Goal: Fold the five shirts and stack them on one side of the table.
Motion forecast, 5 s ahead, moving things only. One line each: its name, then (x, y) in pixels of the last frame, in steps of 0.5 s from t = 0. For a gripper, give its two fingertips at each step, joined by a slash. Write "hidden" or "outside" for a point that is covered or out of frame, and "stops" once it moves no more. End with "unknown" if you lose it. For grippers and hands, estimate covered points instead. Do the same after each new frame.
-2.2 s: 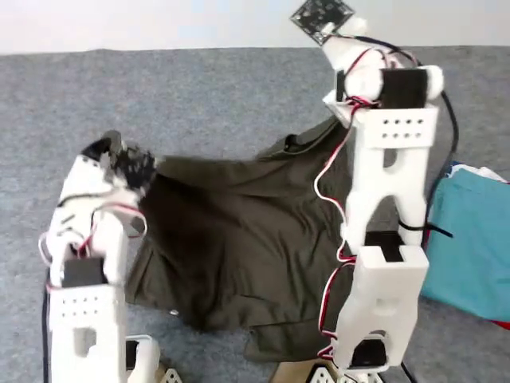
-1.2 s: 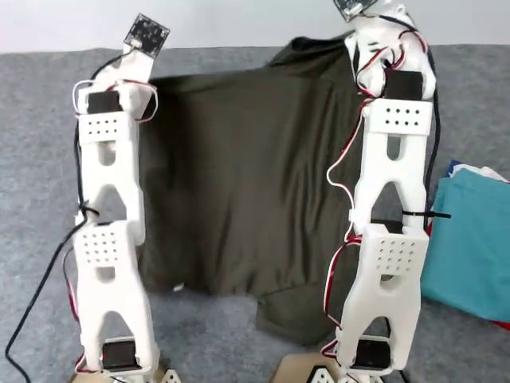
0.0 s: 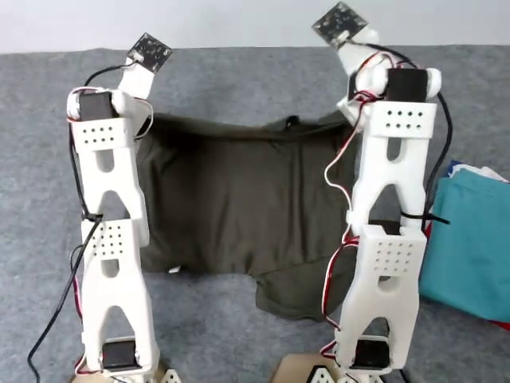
dark olive T-shirt: (251, 205) (249, 214) (248, 224) (247, 232) stops
left gripper: (141, 131)/(144, 129) (134, 164)/(138, 162) (130, 203)/(133, 201) (124, 239)/(127, 236) (122, 254)/(126, 252) (114, 255)/(122, 252) (97, 243)/(106, 240) (120, 207)/(130, 204) (142, 185)/(150, 183) (125, 170)/(134, 168) (124, 154)/(134, 151)
right gripper: (351, 123)/(355, 121) (351, 167)/(355, 165) (353, 219)/(357, 217) (354, 271)/(357, 268) (352, 289)/(356, 286) (352, 290)/(359, 286) (351, 274)/(361, 268) (341, 234)/(351, 229) (336, 208)/(346, 203) (348, 189)/(358, 186) (361, 172)/(371, 169)

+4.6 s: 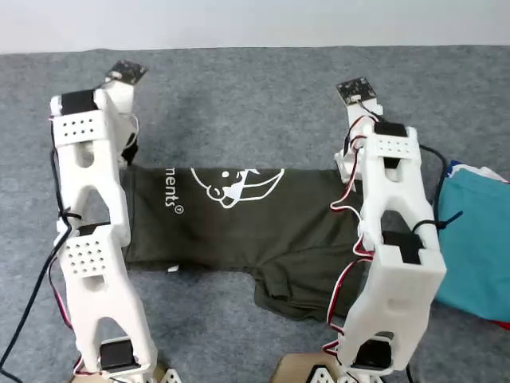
dark olive T-shirt: (249, 231) (249, 231) (249, 231) (249, 231) (249, 231) (248, 230) (245, 224) (241, 217) stops
left gripper: (122, 168)/(131, 165) (125, 150)/(135, 148) (219, 191)/(229, 194) (249, 241)/(265, 250) (280, 290)/(300, 306) (292, 309)/(308, 321) (291, 284)/(295, 287) (292, 243)/(295, 246) (296, 223)/(301, 226) (280, 211)/(293, 215) (237, 162)/(253, 164)
right gripper: (351, 185)/(360, 182) (364, 168)/(374, 165) (436, 189)/(445, 189) outside outside outside outside outside outside outside outside

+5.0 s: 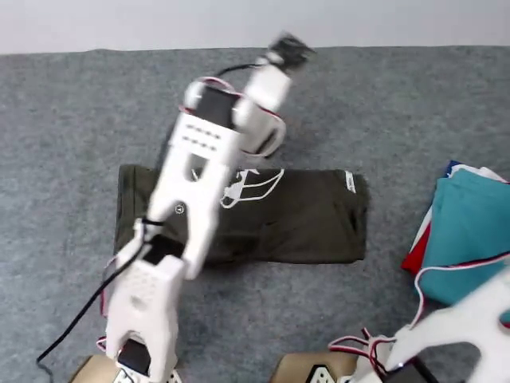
dark olive T-shirt: (241, 216) (241, 216) (241, 216) (241, 216) (240, 216) (219, 218) (199, 219) (210, 219) (237, 219) (246, 220) (251, 222)
left gripper: (237, 162)/(253, 164) (149, 199)/(177, 192) (108, 225)/(143, 215) (116, 228)/(150, 220) (136, 228)/(141, 227) (123, 222)/(127, 220) (110, 215)/(114, 213) (159, 215)/(163, 214) (235, 214)/(239, 214) (259, 211)/(264, 212) (265, 210)/(273, 211)
right gripper: outside (491, 249)/(500, 252) (491, 249)/(500, 252) (479, 244)/(488, 247) stops

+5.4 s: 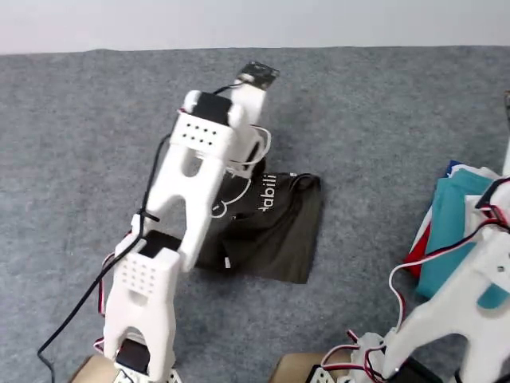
left gripper: (235, 183)/(251, 183) (197, 189)/(210, 188) (179, 178)/(192, 177) (186, 190)/(199, 189) (210, 215)/(222, 215) (225, 234)/(237, 234) (209, 223)/(220, 222) (192, 211)/(203, 211) (117, 198)/(129, 194) (95, 202)/(106, 198) (92, 206)/(103, 202)
right gripper: (476, 243)/(485, 246) (476, 243)/(485, 246) (476, 243)/(485, 246) (475, 245)/(484, 248) (473, 248)/(482, 252) (466, 251)/(476, 254) (441, 251)/(451, 254) (416, 251)/(426, 253) (337, 246)/(347, 245) (280, 243)/(289, 242) (269, 243)/(278, 242)

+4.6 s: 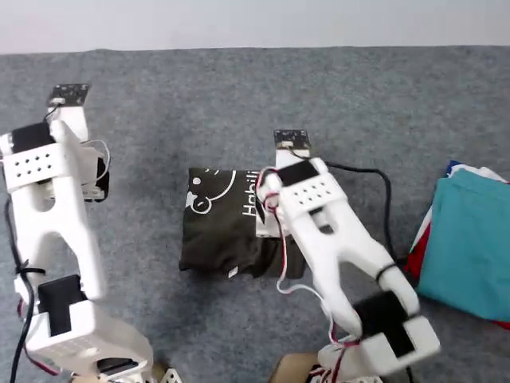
left gripper: (94, 204)/(105, 200) (91, 207)/(102, 202) (88, 209)/(99, 204) (86, 211)/(97, 206) (87, 211)/(98, 206) (92, 212)/(103, 207) (98, 213)/(109, 208) (106, 211)/(118, 207) (148, 205)/(159, 202) (186, 207)/(197, 205) (193, 198)/(204, 196)
right gripper: (270, 243)/(280, 242) (269, 243)/(278, 242) (268, 244)/(276, 243) (272, 241)/(280, 239) (294, 229)/(302, 227) (298, 214)/(306, 213) (288, 186)/(296, 185) (312, 189)/(320, 188) (319, 181)/(327, 180) (352, 190)/(360, 191) (360, 193)/(368, 193)

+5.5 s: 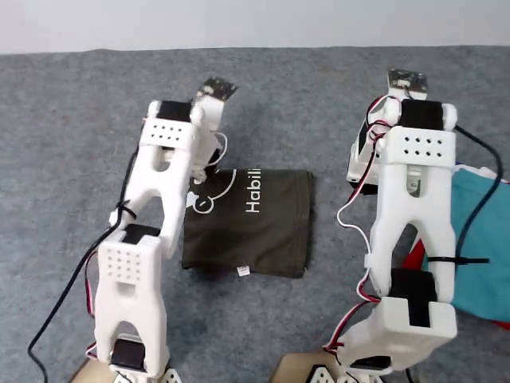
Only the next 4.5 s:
dark olive T-shirt: (248, 221) (243, 219) (243, 219) (243, 219) (244, 219) (245, 219) (245, 219) (244, 219) (258, 206) (285, 180)
left gripper: (193, 186)/(204, 184) (180, 185)/(191, 183) (203, 183)/(214, 181) (126, 175)/(137, 172) (95, 188)/(106, 184) (95, 188)/(107, 184) (97, 193)/(108, 188) (97, 200)/(108, 195) stops
right gripper: (361, 193)/(369, 194) (360, 193)/(368, 194) (355, 193)/(364, 194) (299, 229)/(318, 229) (284, 233)/(310, 233) (286, 226)/(312, 226) (279, 223)/(305, 223) (280, 223)/(296, 223) (299, 205)/(304, 203) (329, 169)/(333, 167)

